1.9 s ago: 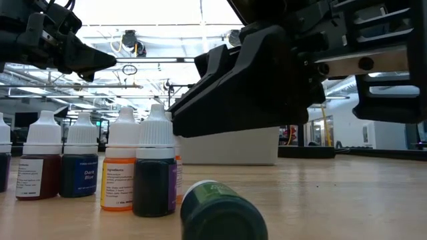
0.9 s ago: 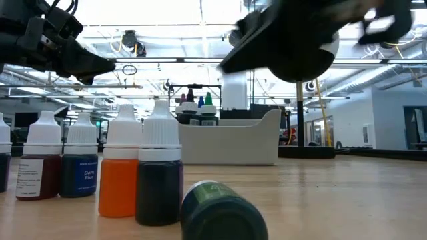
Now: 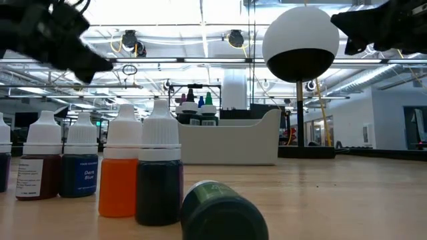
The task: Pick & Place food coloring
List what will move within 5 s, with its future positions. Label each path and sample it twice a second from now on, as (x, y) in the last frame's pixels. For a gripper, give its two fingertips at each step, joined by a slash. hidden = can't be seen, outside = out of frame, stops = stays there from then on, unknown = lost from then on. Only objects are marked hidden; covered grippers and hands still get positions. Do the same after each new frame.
dark dropper bottle with white cap: (1, 153) (1, 153) (1, 153) (1, 153) (1, 153) (1, 153) (1, 153) (1, 152) (0, 144) (69, 98) (185, 28)
robot's left gripper: (115, 68)/(112, 65) (122, 29)/(120, 27) (48, 45)/(29, 34) (34, 90)/outside (15, 134)/outside (2, 155)/outside (24, 152)/outside (33, 151)/outside (16, 151)/outside (69, 44)/(57, 37) (195, 16)/(193, 13)

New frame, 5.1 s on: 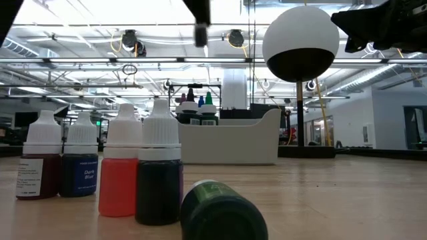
dark dropper bottle with white cap: (201, 31) (245, 67) (251, 109) (254, 115) (256, 122) (254, 127) hidden hidden hidden hidden hidden
robot's left gripper: (208, 28)/(206, 25) (250, 63)/(250, 62) (257, 103)/(257, 103) (263, 111)/(263, 112) (262, 113)/(262, 114) (258, 126)/(258, 127) (258, 131)/(258, 132) (260, 132)/(260, 133) (262, 114)/(262, 115) outside (119, 17)/(116, 14)
robot's right gripper: (334, 19)/(334, 19) (334, 21)/(334, 21) (334, 23)/(334, 23) (334, 22)/(334, 22) (334, 22)/(334, 22) (334, 22)/(334, 22) (334, 22)/(334, 22) (334, 22)/(334, 22) (334, 22)/(334, 22) (333, 28)/(333, 28) (331, 30)/(331, 30)

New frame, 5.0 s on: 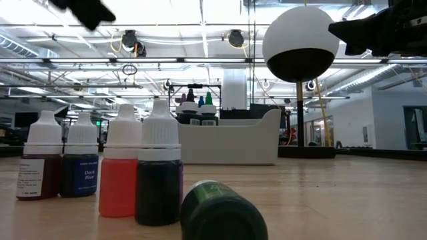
robot's left gripper: (119, 17)/(116, 14) outside (89, 29)/(89, 29) (96, 54)/(95, 54) (100, 57)/(99, 57) (101, 57)/(98, 57) (102, 55)/(99, 54) (102, 55)/(99, 54) stops
robot's right gripper: (331, 30)/(331, 30) (332, 27)/(332, 27) (332, 28)/(332, 28) (326, 36)/(326, 36) (325, 49)/(325, 49) (302, 42)/(302, 42) outside outside (130, 1)/(131, 3) (133, 53)/(171, 96) (121, 49)/(171, 100)

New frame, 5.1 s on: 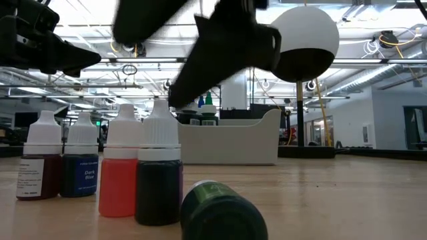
dark dropper bottle with purple label: (159, 166) (159, 166) (159, 166) (159, 166) (161, 163) (190, 116) (251, 41) (277, 41) (276, 68) (242, 78) (246, 97)
orange dropper bottle: (122, 163) (122, 163) (122, 163) (122, 163) (119, 163) (113, 163) stops
robot's right gripper: (121, 67)/(171, 112) (122, 102)/(172, 133) (128, 155)/(178, 171) (139, 160)/(176, 171) (147, 161)/(164, 166) (181, 151)/(188, 154) (244, 3)/(246, 7) (288, 57)/(289, 58) (267, 66)/(268, 67) (239, 79)/(240, 80) (245, 94)/(246, 95)

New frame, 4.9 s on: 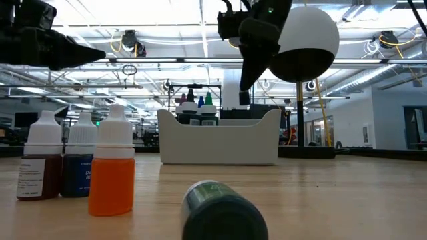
dark dropper bottle with purple label: (244, 93) (252, 112) (258, 127) hidden hidden hidden hidden hidden hidden hidden hidden
white plastic organizer bin: (219, 139) (219, 139) (219, 139) (223, 139) (234, 139) (239, 139) (242, 139) stops
robot's left gripper: (106, 53)/(105, 53) (106, 58)/(105, 58) (106, 58)/(105, 57) (106, 58)/(105, 57) (106, 58)/(105, 57) (106, 58)/(105, 57) (106, 59)/(105, 58) (106, 61)/(105, 61) (107, 56)/(106, 56) (107, 57)/(106, 57) (107, 68)/(107, 67)
robot's right gripper: (243, 94)/(244, 94) (251, 108)/(252, 108) (253, 125)/(254, 125) (255, 141)/(257, 140) (257, 144)/(258, 143) (258, 147)/(261, 146) (262, 98)/(264, 99) (283, 41)/(283, 41) (302, 61)/(302, 61) (306, 70)/(306, 70) (310, 74)/(310, 74)

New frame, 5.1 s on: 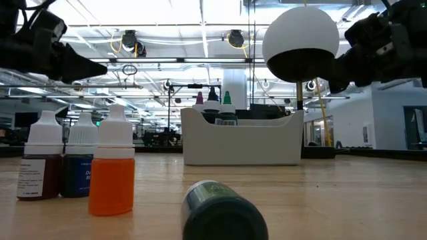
robot's left gripper: (108, 71)/(107, 70) (109, 91)/(109, 90) (109, 68)/(109, 67) (117, 55)/(116, 55) (140, 48)/(139, 47) (167, 50)/(142, 42) (170, 61)/(98, 31) (167, 116)/(91, 104) (163, 129)/(93, 119) (159, 144)/(86, 135) (153, 157)/(77, 155)

